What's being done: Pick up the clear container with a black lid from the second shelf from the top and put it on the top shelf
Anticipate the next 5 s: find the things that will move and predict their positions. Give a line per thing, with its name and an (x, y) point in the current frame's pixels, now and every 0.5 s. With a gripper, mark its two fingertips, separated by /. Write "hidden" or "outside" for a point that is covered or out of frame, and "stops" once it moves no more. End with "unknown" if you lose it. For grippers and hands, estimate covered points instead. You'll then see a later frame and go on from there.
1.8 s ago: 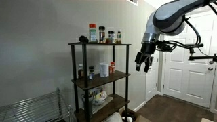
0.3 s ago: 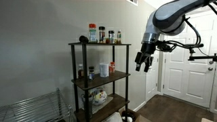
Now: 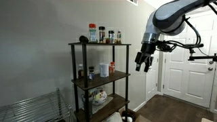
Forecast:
gripper: (145, 72)/(138, 71) (145, 72)/(137, 72) (137, 74)/(129, 73) (130, 74)/(123, 72) (124, 72)/(118, 71) (119, 69)/(113, 68) (116, 70)/(111, 71) (114, 73)/(108, 74) (109, 71)/(103, 71) stops

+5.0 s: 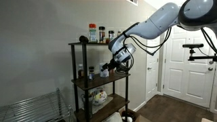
clear black-lidded container with blue label: (91, 73) (91, 73) (91, 73) (91, 73) (92, 73) (91, 73) (93, 71) (98, 72) (103, 74) (107, 76) (110, 76)
gripper: (108, 71)/(101, 71) (97, 69)/(91, 69) (95, 69)/(89, 69) (95, 70)/(89, 70) (93, 70)/(89, 70) (92, 70)/(89, 70) (93, 68)/(89, 68) (99, 68)/(95, 68) (103, 72)/(99, 72) (107, 73)/(104, 73) (110, 74)/(106, 74)

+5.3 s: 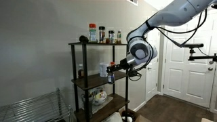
clear black-lidded container with blue label: (111, 75) (113, 64) (113, 62) (114, 60) (112, 54) (110, 42) (110, 37) (110, 34) (112, 34) (113, 35) (114, 35)
gripper: (110, 72)/(107, 72) (112, 60)/(109, 60) (114, 56)/(110, 56) (114, 56)/(110, 56) (112, 51)/(108, 50) (110, 38)/(107, 38) (110, 31)/(106, 30) (111, 30)/(107, 28) (115, 29)/(111, 28) (115, 32)/(111, 30) (116, 34)/(111, 32)

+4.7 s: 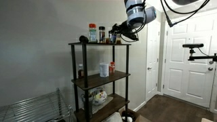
small black-capped spice jar: (111, 37) (111, 37) (110, 37) (109, 37) (108, 37) (107, 37) stops
gripper: (115, 34)/(111, 32) (116, 34)/(112, 32) (116, 34)/(112, 32) (114, 34)/(110, 32) (115, 34)/(111, 33) (114, 33)/(109, 32) (112, 31)/(108, 29) (112, 31)/(108, 30) (114, 34)/(109, 32) (115, 35)/(110, 33) (116, 35)/(109, 32)

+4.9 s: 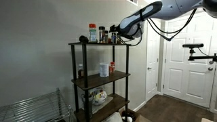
gripper: (116, 35)/(110, 32) (115, 33)/(108, 29) (120, 32)/(112, 29) (122, 34)/(114, 30) (121, 36)/(115, 34) (118, 38)/(116, 37) (116, 40)/(116, 40) (115, 40)/(115, 40) (115, 38)/(115, 38) (116, 38)/(116, 38) (116, 40)/(116, 40)

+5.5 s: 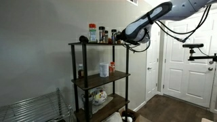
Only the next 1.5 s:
gripper: (116, 40)/(116, 40) (117, 40)/(117, 40) (118, 41)/(118, 41) (121, 44)/(120, 44)

